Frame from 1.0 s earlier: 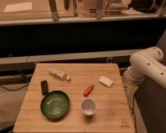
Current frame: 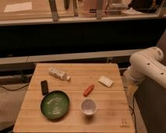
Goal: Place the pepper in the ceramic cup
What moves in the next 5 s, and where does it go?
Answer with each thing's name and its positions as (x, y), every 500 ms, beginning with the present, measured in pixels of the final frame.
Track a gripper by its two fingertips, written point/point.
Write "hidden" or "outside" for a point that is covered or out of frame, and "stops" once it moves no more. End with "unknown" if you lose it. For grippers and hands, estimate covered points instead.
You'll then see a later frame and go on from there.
robot's right gripper: (128, 96)/(123, 77) (128, 96)/(123, 77) (128, 96)/(123, 77) (128, 96)/(123, 77) (128, 96)/(123, 77) (125, 94)/(120, 76) (118, 91)/(113, 73) (113, 89)/(106, 72) (110, 88)/(102, 72) (106, 87)/(97, 72) (103, 86)/(94, 72)

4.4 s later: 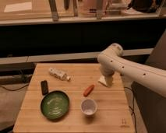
robot's right gripper: (107, 87)/(98, 72) (104, 86)/(94, 72) (101, 87)/(91, 74) (99, 88)/(88, 76) (98, 88)/(87, 78) (98, 90)/(86, 80) (98, 91)/(85, 81) (96, 91)/(84, 82) (94, 91)/(82, 82) (92, 91)/(82, 83) (90, 90)/(83, 85)

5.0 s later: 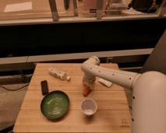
red pepper: (88, 91) (88, 92) (88, 93) (87, 94) (87, 95) (87, 97) (86, 98) (86, 99) (86, 101) (87, 104) (86, 105)
white ceramic cup: (89, 107) (89, 108) (89, 109) (89, 109) (90, 110) (90, 111) (90, 111) (90, 112) (92, 114) (93, 116) (94, 117)
robot's right gripper: (90, 90)/(83, 85) (87, 87)/(87, 87) (87, 86)/(87, 86) (87, 87)/(87, 86) (87, 88)/(87, 87) (88, 90)/(87, 89) (88, 92)/(87, 92) (88, 95)/(87, 94) (89, 98)/(88, 97) (89, 100)/(88, 99) (89, 101)/(88, 100)

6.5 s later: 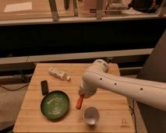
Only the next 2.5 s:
red pepper: (80, 102) (85, 104) (89, 106) (92, 107) (93, 109) (94, 109)
robot's right gripper: (83, 98)/(82, 97) (89, 99)/(88, 98) (92, 101)/(91, 100) (95, 101)/(94, 101) (96, 103)/(95, 102) (97, 104)/(95, 103)

